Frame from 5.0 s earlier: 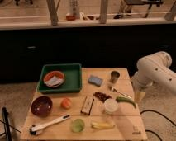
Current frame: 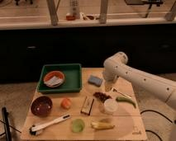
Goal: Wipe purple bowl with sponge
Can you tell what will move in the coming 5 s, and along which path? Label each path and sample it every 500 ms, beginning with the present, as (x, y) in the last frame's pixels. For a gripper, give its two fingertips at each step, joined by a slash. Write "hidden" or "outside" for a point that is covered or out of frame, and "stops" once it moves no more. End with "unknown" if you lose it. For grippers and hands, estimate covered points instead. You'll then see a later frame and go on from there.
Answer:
robot's right gripper: (106, 91)/(103, 75) (105, 90)/(101, 74) (103, 89)/(100, 74) (102, 89)/(99, 74) (102, 89)/(99, 75) (102, 90)/(99, 76) (101, 91)/(99, 77) (101, 91)/(99, 77) (100, 91)/(99, 77) (98, 90)/(98, 76) (96, 89)/(96, 77)

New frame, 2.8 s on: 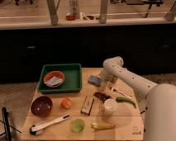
blue sponge: (95, 81) (95, 81) (95, 81) (95, 81) (95, 81) (95, 82) (95, 82) (95, 80) (94, 78) (91, 77) (88, 77)
robot's right gripper: (101, 91)/(99, 76) (101, 91)/(99, 77) (100, 91)/(99, 77) (99, 91)/(99, 77) (97, 90)/(96, 76) (96, 86)/(95, 79) (95, 83)/(95, 82) (96, 81)/(96, 80) (95, 78)/(95, 78) (94, 77)/(93, 76) (91, 76)/(91, 75)

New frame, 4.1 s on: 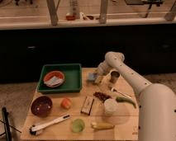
blue sponge: (94, 77) (90, 77) (87, 77) (83, 77) (80, 77) (76, 77) (73, 77) (68, 80) (63, 83) (57, 86) (52, 89)
robot's right gripper: (95, 78)/(95, 77) (93, 77)/(93, 76) (90, 76)/(90, 75) (84, 77)/(83, 76) (82, 76)/(82, 75) (79, 76)/(78, 75) (74, 77)/(74, 76) (68, 78)/(68, 77) (64, 80)/(63, 79) (56, 83)/(55, 82) (50, 86)/(49, 86)

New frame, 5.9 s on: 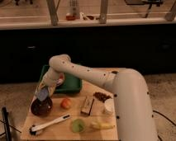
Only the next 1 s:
blue sponge: (43, 94) (42, 97) (42, 99)
robot's right gripper: (43, 93)/(42, 93) (42, 96)/(41, 95) (42, 98)/(41, 97)

